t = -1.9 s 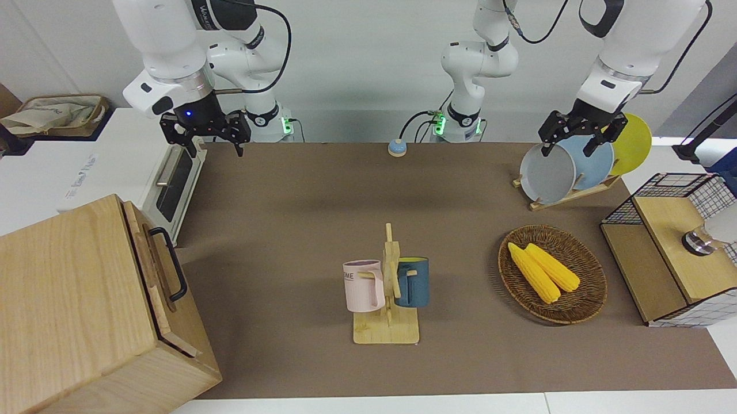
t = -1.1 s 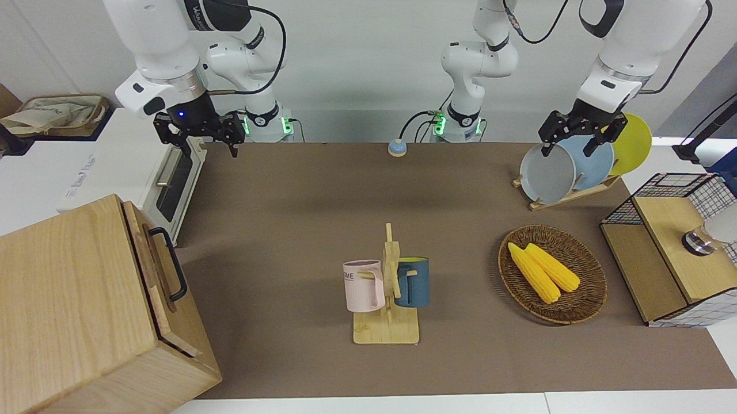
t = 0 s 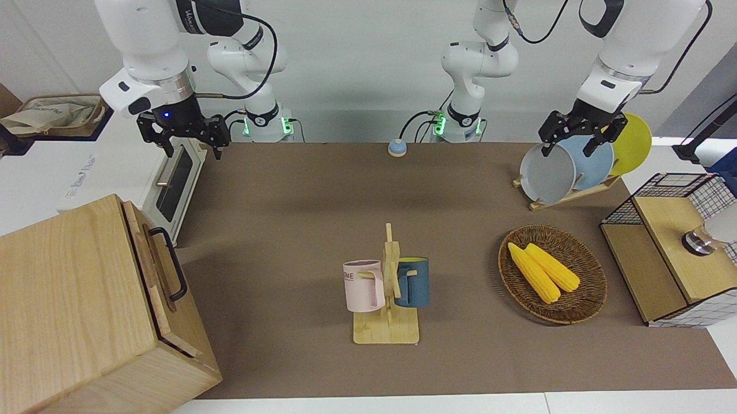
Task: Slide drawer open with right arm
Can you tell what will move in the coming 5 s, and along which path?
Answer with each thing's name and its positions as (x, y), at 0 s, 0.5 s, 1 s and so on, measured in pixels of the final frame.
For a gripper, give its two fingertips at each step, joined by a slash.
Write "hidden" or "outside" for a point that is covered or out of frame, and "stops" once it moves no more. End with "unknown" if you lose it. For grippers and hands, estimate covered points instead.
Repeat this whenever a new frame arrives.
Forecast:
robot's right gripper: (174, 154)/(218, 156) (161, 152)/(208, 159) (161, 157)/(208, 167) (155, 181)/(200, 192) (165, 206)/(204, 217) (168, 227)/(199, 240) (171, 241)/(197, 255) (165, 247)/(186, 264) (161, 252)/(181, 269) (161, 260)/(171, 268) (164, 263)/(168, 267)

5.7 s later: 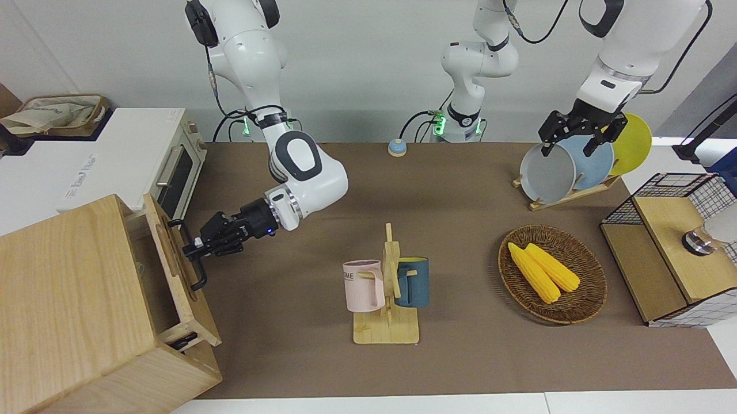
wooden drawer with black handle: (119, 298) (150, 283) (176, 271) (205, 258) (215, 253) stops
small green packet: (123, 281) (156, 266) (182, 254) (216, 239) (227, 233) stops
robot's right gripper: (185, 253)/(188, 257) (220, 238)/(222, 242) (243, 228)/(245, 232) (278, 212)/(279, 216) (290, 205)/(291, 209) (290, 204)/(291, 210) (296, 191)/(302, 212) (296, 191)/(303, 212) (303, 184)/(318, 203) (306, 176)/(328, 192) (288, 156)/(320, 168)

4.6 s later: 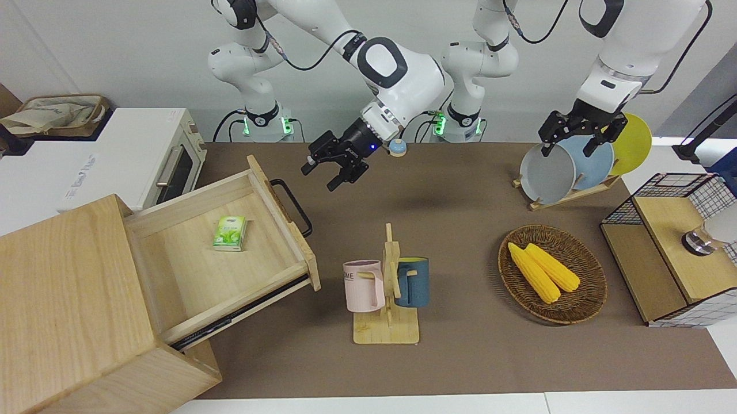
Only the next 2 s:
robot's right gripper: (304, 173)/(328, 188) (283, 151)/(317, 163) (239, 135)/(282, 139) (189, 144)/(233, 141) (176, 152)/(219, 148)

